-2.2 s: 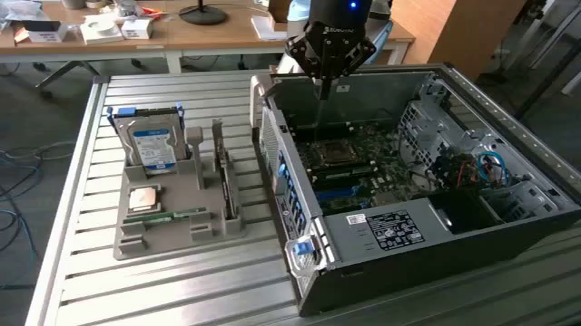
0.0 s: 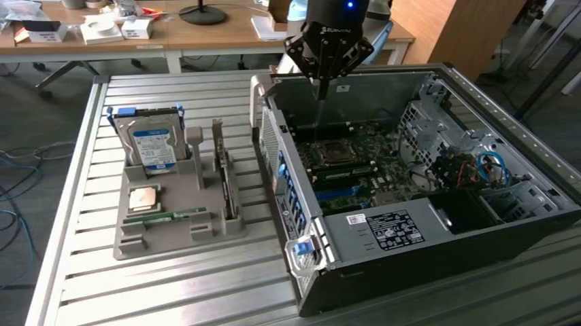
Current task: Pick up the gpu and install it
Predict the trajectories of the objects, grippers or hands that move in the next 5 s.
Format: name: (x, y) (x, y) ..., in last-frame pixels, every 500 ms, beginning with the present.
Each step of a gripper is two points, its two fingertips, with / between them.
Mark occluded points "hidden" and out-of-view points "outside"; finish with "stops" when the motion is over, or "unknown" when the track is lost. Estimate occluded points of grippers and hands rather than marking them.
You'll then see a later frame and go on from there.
gripper: (319, 96)/(318, 96) (315, 96)/(315, 96) (312, 97)/(312, 97) (308, 97)/(308, 97) (303, 98)/(302, 98) (297, 98)/(296, 98) (291, 99)/(291, 99) (286, 100)/(285, 100) (281, 101)/(280, 101) (275, 101)/(275, 101) (267, 102)/(267, 102)

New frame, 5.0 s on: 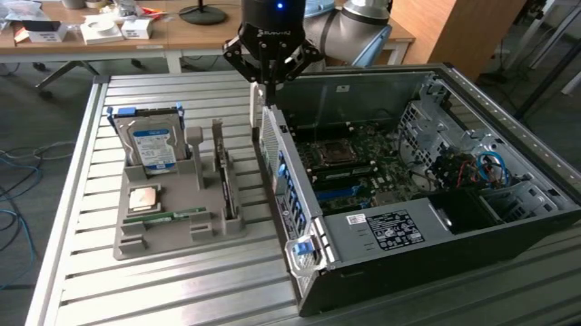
gripper: (267, 102)/(267, 102) (259, 103)/(259, 103) (252, 104)/(252, 104) (246, 105)/(245, 105) (239, 106)/(239, 106) (236, 107)/(236, 107) (236, 107)/(235, 107) (234, 107)/(234, 107) (231, 107)/(230, 107) (230, 107)/(229, 107) (226, 108)/(225, 108)

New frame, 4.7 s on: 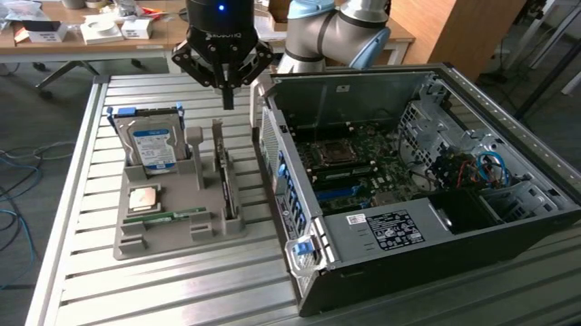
gripper: (229, 108)/(229, 108) (224, 108)/(224, 108) (224, 108)/(224, 108) (225, 110)/(224, 110) (225, 114)/(225, 114) (226, 117)/(226, 118) (227, 120)/(226, 120) (221, 121)/(221, 121) stops

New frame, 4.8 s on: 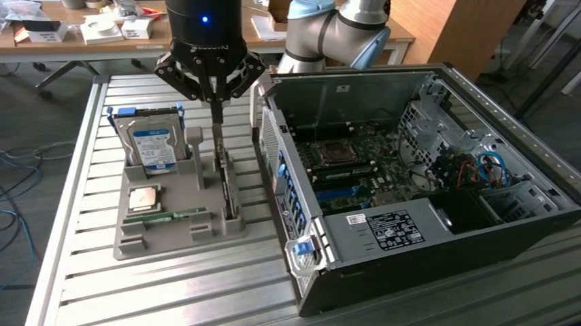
gripper: (219, 121)/(219, 121) (222, 121)/(216, 122) (228, 121)/(210, 122) (230, 120)/(207, 122) (230, 123)/(208, 125) (231, 128)/(208, 129) (231, 132)/(209, 134) (231, 135)/(209, 137) (231, 138)/(210, 140) stops

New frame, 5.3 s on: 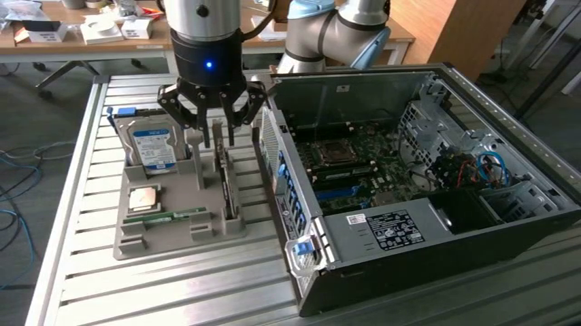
gripper: (232, 144)/(210, 146) (232, 147)/(211, 149) (232, 149)/(211, 151) (232, 150)/(211, 152) (232, 150)/(211, 152) (232, 153)/(212, 155) (233, 156)/(212, 158) (233, 159)/(213, 161) (233, 160)/(213, 162) stops

